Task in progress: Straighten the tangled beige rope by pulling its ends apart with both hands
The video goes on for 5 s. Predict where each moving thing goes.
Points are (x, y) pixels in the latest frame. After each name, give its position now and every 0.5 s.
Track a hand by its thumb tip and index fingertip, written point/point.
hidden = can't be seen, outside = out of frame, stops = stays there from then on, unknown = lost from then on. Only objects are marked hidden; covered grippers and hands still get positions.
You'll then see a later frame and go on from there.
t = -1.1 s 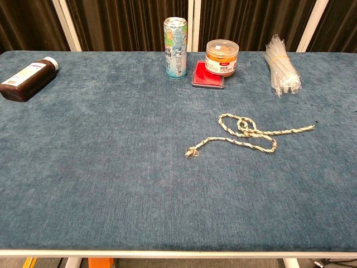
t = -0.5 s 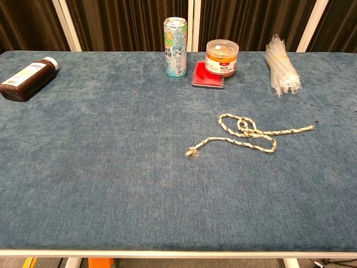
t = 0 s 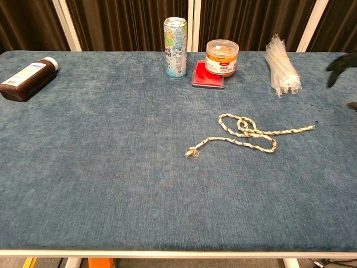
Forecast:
beige braided rope: (248, 135) (248, 135) (248, 135) (248, 135) (247, 134) (248, 131) (252, 128) (255, 127) stops
left hand: outside outside outside outside outside (20, 92)/(52, 49) (87, 110)/(111, 78) (165, 135)/(178, 114) (191, 148)/(200, 127) (206, 147)/(213, 128) (203, 142)/(206, 131)
right hand: (348, 104)/(329, 87) (313, 127)/(301, 119) (299, 134)/(291, 127) (294, 133)/(290, 129) (293, 128)/(290, 125) (300, 111)/(297, 108) (314, 101)/(311, 98) (324, 100)/(321, 97) (325, 99)/(323, 96) (328, 99)/(325, 96) (329, 99)/(326, 96)

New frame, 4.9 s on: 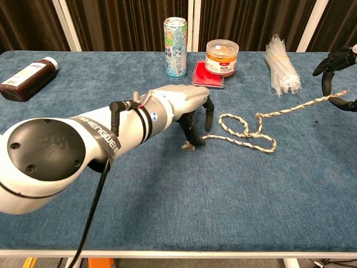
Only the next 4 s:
beige braided rope: (257, 125) (255, 125) (255, 125) (254, 123) (233, 122) (199, 126) (196, 130) (197, 130) (198, 134)
left hand: (204, 143)/(208, 131) (199, 137)/(199, 133) (197, 137)/(197, 133) (188, 133)/(189, 130) (127, 101)/(130, 97) (60, 100)/(61, 96) (49, 114)/(50, 110) (44, 119)/(48, 115) (44, 122)/(52, 117)
right hand: (329, 99)/(326, 96) (326, 100)/(324, 98) (326, 100)/(324, 98) (334, 97)/(331, 94) outside outside outside outside (356, 142)/(354, 127)

